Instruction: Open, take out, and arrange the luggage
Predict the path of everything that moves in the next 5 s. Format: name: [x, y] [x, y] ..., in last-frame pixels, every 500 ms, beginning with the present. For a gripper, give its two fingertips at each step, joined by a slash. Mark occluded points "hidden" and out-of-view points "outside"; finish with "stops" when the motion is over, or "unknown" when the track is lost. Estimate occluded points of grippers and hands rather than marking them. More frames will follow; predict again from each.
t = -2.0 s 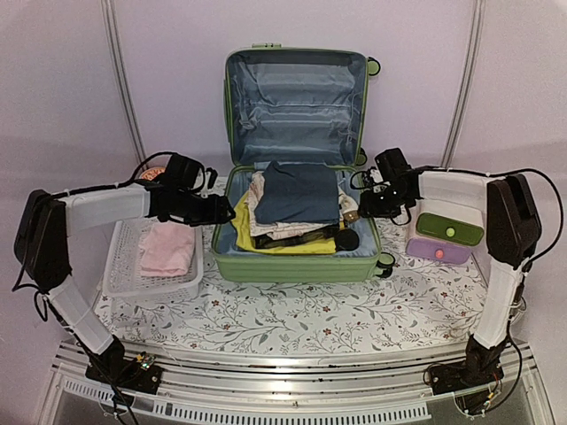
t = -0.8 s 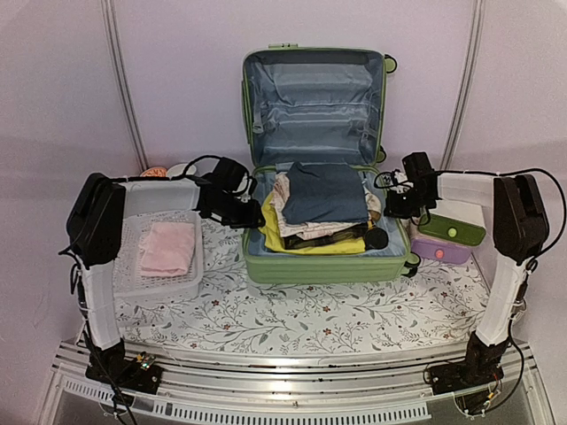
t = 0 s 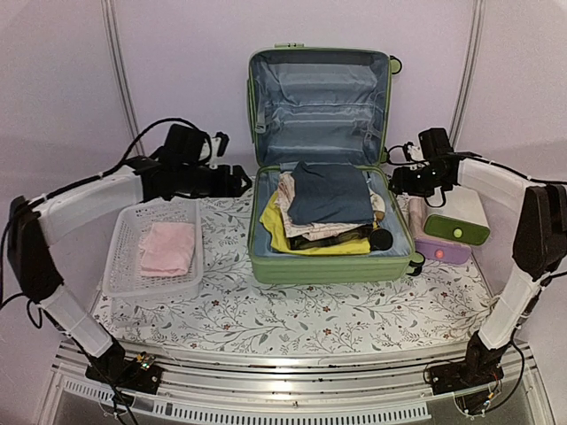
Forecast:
white plastic basket: [156, 250] [156, 250] [175, 245] [200, 236] stops
dark blue garment: [330, 194] [330, 194] [330, 194] [330, 194] [330, 194] [330, 195] [334, 196] [332, 200] [331, 204] [331, 208] [330, 209]
plain pink folded cloth: [167, 249] [167, 249] [184, 247] [215, 238] stops
robot's left gripper: [224, 186]/[249, 185] [169, 234]/[180, 231] [221, 242]/[223, 242] [237, 230]/[245, 229] [240, 196]/[259, 199] [251, 193]/[271, 209] [293, 208]/[310, 242] [329, 212]/[342, 244] [339, 220]/[344, 233] [337, 234]/[337, 235] [333, 234]/[333, 235]
robot's right gripper: [389, 187]/[406, 189] [391, 162]/[408, 165] [392, 165]/[409, 168] [376, 189]/[390, 195] [366, 210]/[376, 217] [362, 219]/[363, 220] [354, 212]/[354, 213] [345, 218]/[346, 219] [340, 222]/[341, 224] [367, 204]/[374, 215] [380, 202]/[391, 215]

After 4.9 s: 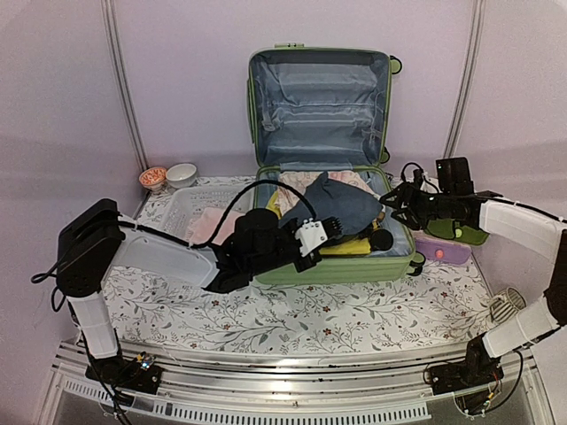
dark blue garment: [330, 209] [330, 209] [330, 209] [334, 206] [297, 201] [234, 196] [182, 193] [191, 195] [200, 198] [209, 202] [222, 211]
robot's left gripper: [333, 233]/[334, 234] [332, 234]/[333, 236] [332, 234]/[333, 235] [330, 216]/[330, 217] [289, 173]/[290, 174] [206, 181]/[207, 182] [154, 185]/[156, 186] [169, 201]/[170, 202] [190, 195]/[191, 196] [192, 207]/[193, 207] [210, 223]/[210, 223]
robot's right gripper: [381, 200]/[392, 214] [378, 206]/[385, 217] [376, 208]/[377, 209] [380, 185]/[381, 186] [349, 124]/[349, 124] [265, 118]/[265, 119] [222, 143]/[222, 143] [226, 144]/[226, 145] [253, 119]/[253, 120] [233, 144]/[233, 144] [238, 157]/[238, 158]

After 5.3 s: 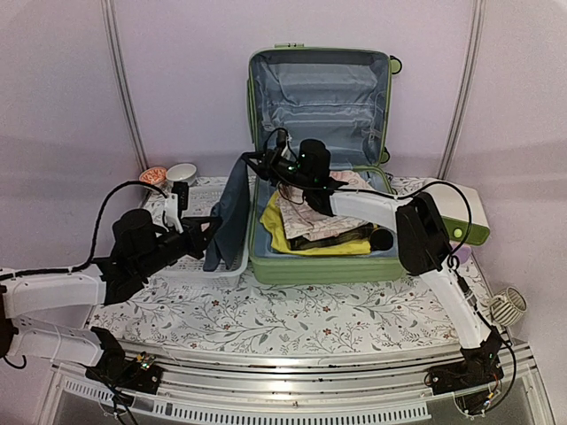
dark blue garment: [229, 217] [229, 220] [228, 224] [213, 233] [201, 238] stops
robot's left gripper: [220, 220]/[221, 220] [228, 224]/[229, 224] [214, 232]/[215, 232] [177, 249]/[177, 248] [138, 242]/[162, 219] [152, 219]/[175, 212] [174, 222]/[204, 218] [185, 227]/[185, 227] [178, 235]/[178, 235] [182, 235]/[182, 235] [179, 218]/[179, 218]
robot's right gripper: [246, 155]/[246, 156] [249, 162]/[249, 162] [244, 167]/[244, 167] [233, 159]/[243, 170] [247, 139]/[258, 151] [309, 147]/[328, 154] [339, 186]/[369, 187] [350, 200]/[383, 197] [346, 206]/[378, 203] [347, 204]/[379, 202] [348, 202]/[380, 200]

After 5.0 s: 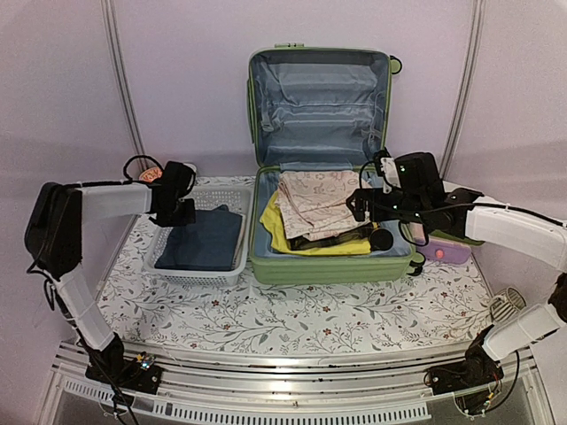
robot's left gripper: [180, 218]/[180, 218] [183, 223]/[184, 223] [173, 222]/[177, 221] [164, 259]/[166, 259] [188, 219]/[199, 219] [229, 194]/[246, 199] [232, 199]/[251, 210] [238, 193]/[256, 210] [279, 197]/[294, 218] [284, 201]/[300, 222] [278, 200]/[295, 221]
robot's right gripper: [348, 202]/[380, 200] [350, 201]/[382, 199] [350, 201]/[382, 199] [349, 202]/[382, 200] [361, 196]/[388, 201] [368, 189]/[384, 197] [360, 190]/[370, 196] [363, 187]/[363, 188] [362, 210]/[372, 219] [364, 203]/[387, 214] [354, 190]/[368, 211]

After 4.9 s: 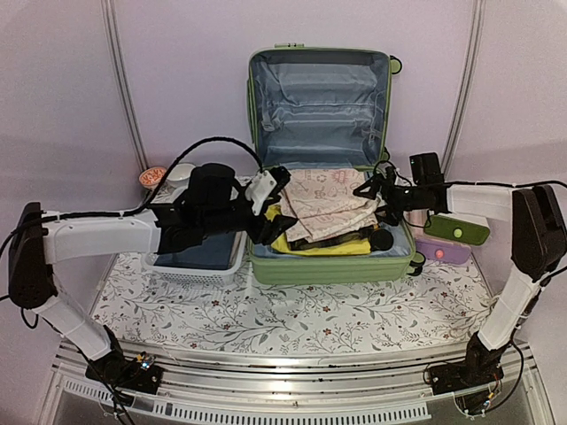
cream and pink printed garment: [326, 204] [324, 203] [322, 203] [321, 205] [325, 215] [324, 220] [324, 220] [324, 220] [321, 220] [318, 221] [315, 220]
robot's left gripper: [280, 200]/[296, 221] [271, 196]/[288, 219] [262, 195]/[281, 218] [266, 197]/[284, 223] [286, 209]/[304, 247] [329, 213]/[343, 253] [339, 223]/[351, 261] [337, 221]/[346, 247] [335, 231]/[336, 233] [321, 227]/[322, 229] [312, 226]/[313, 229]
robot's right gripper: [355, 192]/[370, 213] [356, 189]/[364, 203] [355, 195]/[359, 204] [349, 190]/[350, 191] [357, 222]/[357, 223] [357, 219]/[358, 221] [357, 216]/[358, 218] [356, 214]/[357, 216] [358, 204]/[363, 220] [384, 187]/[398, 215] [387, 191]/[404, 217]

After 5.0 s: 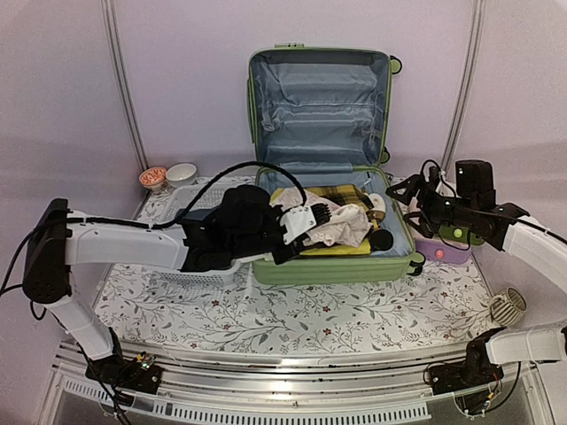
cream and pink printed garment: [315, 221] [300, 206] [244, 178] [200, 207] [202, 216] [196, 215] [187, 217] [191, 220] [201, 196] [205, 192] [204, 213]
robot's left gripper: [312, 226]/[313, 229] [287, 196]/[288, 198] [226, 152]/[228, 153] [178, 182]/[179, 182] [186, 197]/[187, 196] [180, 175]/[181, 175] [167, 171]/[168, 170] [192, 194]/[193, 193] [210, 170]/[210, 169] [227, 144]/[226, 143] [202, 189]/[202, 188]
robot's right gripper: [387, 191]/[404, 217] [377, 194]/[395, 207] [379, 187]/[394, 189] [376, 189]/[391, 191] [376, 189]/[391, 192] [376, 186]/[390, 189] [373, 188]/[388, 192] [373, 189]/[388, 193] [373, 189]/[388, 193] [375, 191]/[390, 195] [373, 196]/[388, 201]

